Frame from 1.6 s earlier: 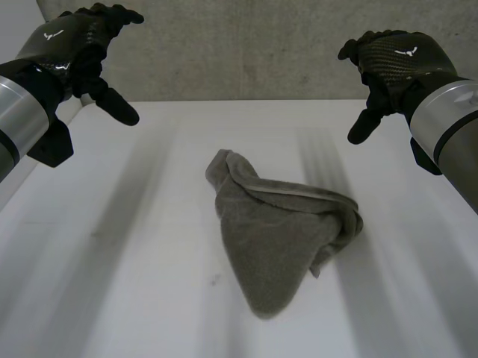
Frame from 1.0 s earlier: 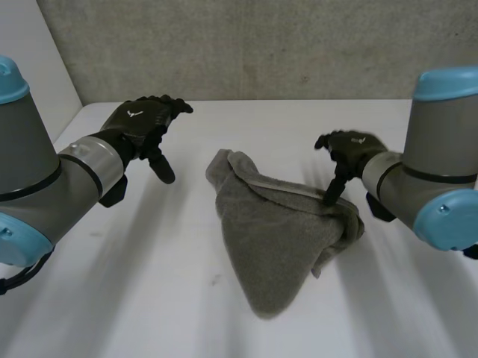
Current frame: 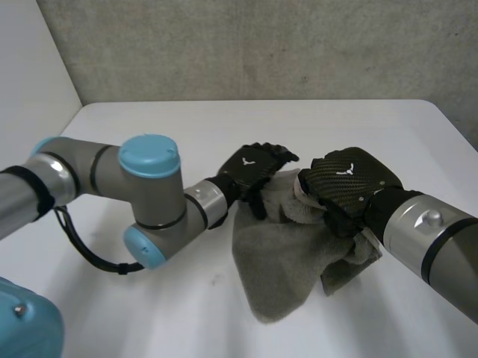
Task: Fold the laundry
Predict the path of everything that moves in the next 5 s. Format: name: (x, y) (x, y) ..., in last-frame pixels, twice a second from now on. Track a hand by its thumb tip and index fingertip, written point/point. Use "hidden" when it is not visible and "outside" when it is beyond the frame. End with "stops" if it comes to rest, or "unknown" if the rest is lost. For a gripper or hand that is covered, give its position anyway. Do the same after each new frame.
gray towel: (295, 240) (264, 208) (238, 190) (228, 177) (216, 51) (227, 197) (223, 202) (216, 200) (209, 198) (235, 190) (234, 106)
left robot hand: (261, 216)/(297, 159) (216, 191)/(238, 149) (179, 180)/(191, 151) (169, 179)/(181, 156) (142, 84)/(149, 59) (162, 238)/(175, 213) (131, 232)/(155, 177) (134, 208)/(150, 174) (137, 183)/(146, 172) (118, 159)/(127, 144) outside
right robot hand: (329, 221)/(305, 192) (320, 191)/(301, 167) (311, 171)/(295, 151) (302, 158)/(287, 138) (299, 82)/(285, 55) (294, 217)/(280, 202) (298, 215)/(284, 201) (305, 195)/(290, 178) (312, 175)/(297, 156) (340, 138)/(319, 119) outside

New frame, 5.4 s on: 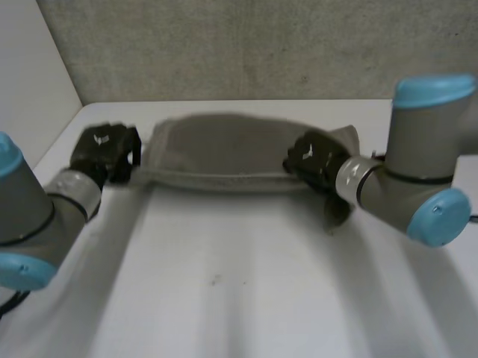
gray towel: (243, 158) (243, 176) (244, 178) (245, 180) (252, 188) (252, 193) (252, 198) (254, 199) (257, 197) (260, 197) (252, 141)
left robot hand: (125, 179)/(136, 166) (122, 189)/(133, 174) (122, 193)/(134, 177) (119, 191)/(131, 177) (136, 184)/(143, 161) (140, 215)/(148, 191) (145, 246)/(154, 221) (147, 255)/(157, 232) (147, 233)/(156, 214) (125, 216)/(134, 199) (105, 207)/(114, 192)
right robot hand: (304, 181)/(288, 168) (340, 218)/(329, 178) (342, 241)/(341, 198) (364, 195)/(371, 185) (393, 169)/(375, 140) (385, 183)/(368, 157) (376, 197)/(361, 173) (371, 206)/(356, 183) (372, 207)/(356, 184) (387, 205)/(367, 182) (401, 203)/(377, 180)

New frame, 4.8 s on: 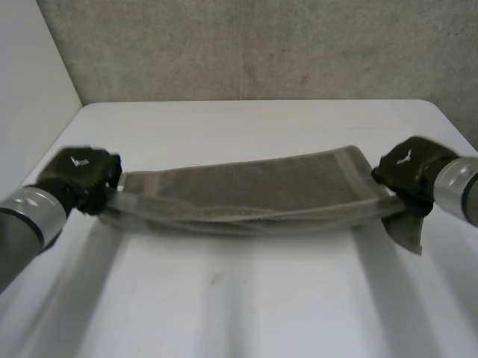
gray towel: (261, 198) (239, 56) (235, 173) (245, 175) (246, 171) (255, 202) (252, 201) (243, 160) (244, 168) (252, 216) (249, 206)
left robot hand: (105, 207)/(114, 192) outside (114, 192)/(122, 177) (97, 192)/(105, 175) (95, 190)/(103, 175) (77, 231)/(88, 216) (92, 192)/(102, 178) (99, 164)/(109, 151) (94, 193)/(105, 179) (92, 226)/(104, 210) (108, 185)/(118, 163)
right robot hand: (401, 203)/(377, 180) outside (334, 201)/(319, 185) (364, 223)/(361, 200) (376, 216)/(372, 200) (431, 239)/(406, 217) (411, 168)/(394, 146) (382, 145)/(368, 123) (398, 183)/(377, 160) (417, 214)/(392, 193) (376, 178)/(363, 161)

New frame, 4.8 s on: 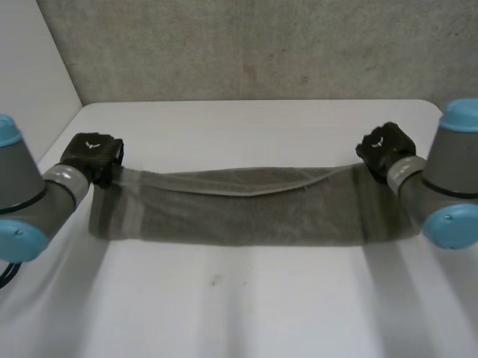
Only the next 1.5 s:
left robot hand: (108, 183)/(117, 169) (109, 188)/(120, 155) (111, 192)/(123, 141) (112, 197)/(126, 128)
right robot hand: (373, 171)/(360, 154) (380, 190)/(367, 170) (388, 209)/(374, 185) (395, 227)/(382, 201)

